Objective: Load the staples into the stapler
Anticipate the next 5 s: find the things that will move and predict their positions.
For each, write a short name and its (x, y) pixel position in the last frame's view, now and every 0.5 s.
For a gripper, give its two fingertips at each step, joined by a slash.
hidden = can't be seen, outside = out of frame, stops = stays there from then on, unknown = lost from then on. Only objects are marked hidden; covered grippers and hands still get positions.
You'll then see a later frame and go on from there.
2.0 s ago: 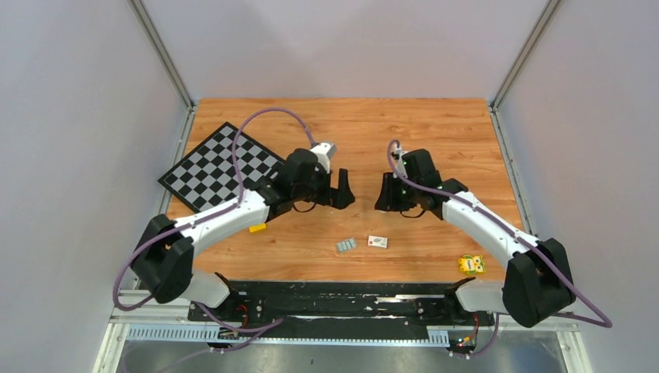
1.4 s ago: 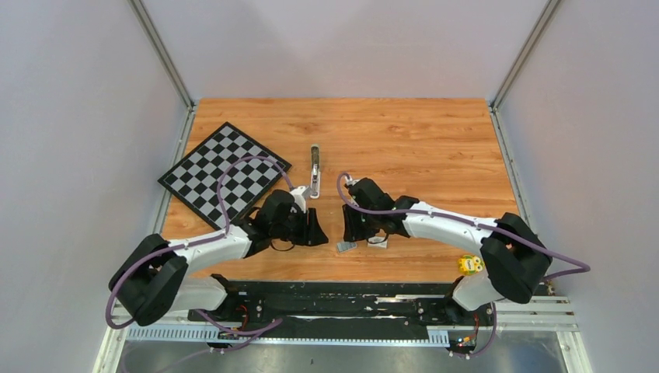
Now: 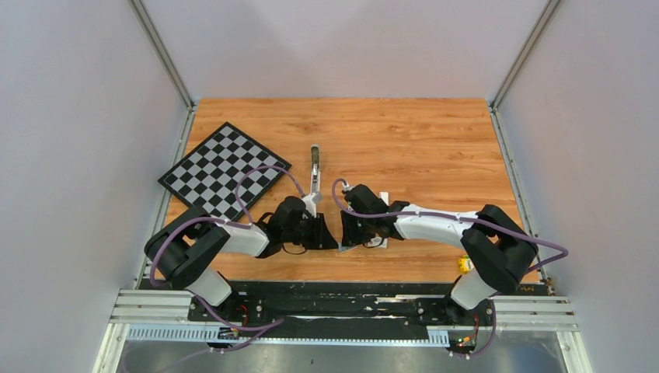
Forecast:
robot's left gripper: (335, 245)/(338, 245) (336, 244)/(339, 244) (337, 244)/(339, 244) (337, 244)/(340, 244) (337, 244)/(340, 244) (337, 244)/(340, 244) (337, 244)/(340, 244) (337, 244)/(340, 244) (337, 244)/(340, 244) (336, 244)/(340, 244) (331, 231)/(337, 232)

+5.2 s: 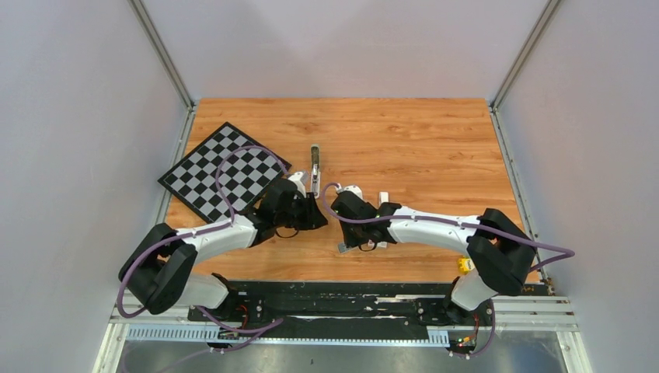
robot's left gripper: (320, 221)/(327, 221) (290, 201)/(296, 198) (302, 193)/(306, 191) (310, 190)/(313, 188) (302, 187)/(307, 184) (284, 191)/(300, 184) (278, 197)/(297, 190) stops
robot's right gripper: (346, 241)/(349, 240) (336, 214)/(340, 213) (325, 193)/(328, 192) (315, 183)/(319, 183) stops

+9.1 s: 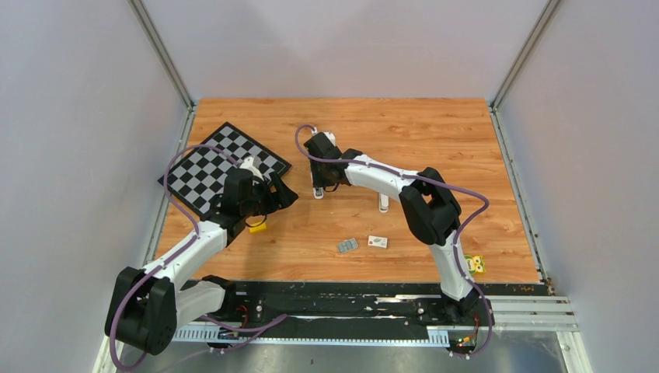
robot's left gripper: (277, 202)/(296, 195) (277, 201)/(296, 195) (292, 197)/(301, 193) (307, 186)/(315, 183) (309, 187)/(314, 185) (308, 187)/(314, 185) (311, 184)/(317, 182) (313, 185)/(317, 183) stops
robot's right gripper: (315, 184)/(320, 184) (316, 184)/(320, 184) (318, 185)/(325, 184) (341, 184)/(349, 183) (346, 179)/(354, 179) stops

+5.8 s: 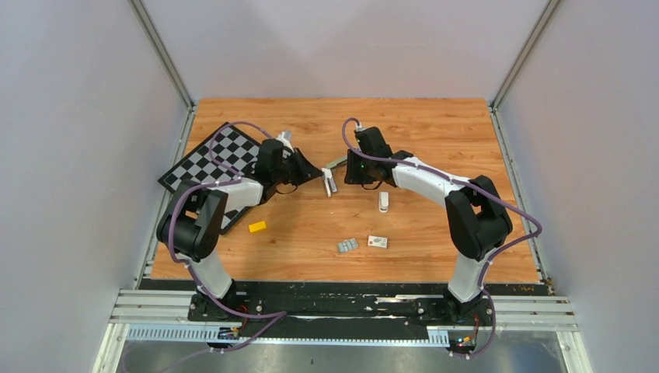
robot's left gripper: (321, 173)/(322, 173) (332, 181)/(333, 180) (314, 172)/(322, 170) (323, 183)/(329, 182) (326, 184)/(328, 184) (320, 186)/(323, 186) (312, 189)/(316, 187) (289, 174)/(297, 172) (288, 179)/(296, 179) (285, 186)/(292, 186) (282, 193)/(289, 193)
robot's right gripper: (346, 181)/(353, 180) (362, 175)/(369, 176) (363, 177)/(370, 178) (363, 177)/(370, 177) (363, 177)/(371, 177) (363, 177)/(371, 178) (364, 178)/(371, 178) (365, 177)/(372, 177) stops

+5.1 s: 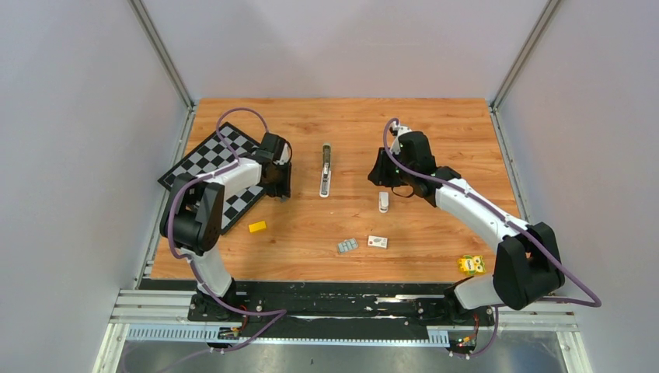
small silver staple strip: (283, 199) (283, 200) hidden hidden hidden hidden hidden (324, 186) stops
robot's left gripper: (282, 195)/(289, 195) (281, 200)/(288, 200) (282, 202)/(287, 202) (281, 200)/(287, 201) (284, 200)/(288, 201) (293, 196)/(297, 196) (326, 176)/(329, 176) (324, 183)/(327, 183) stops

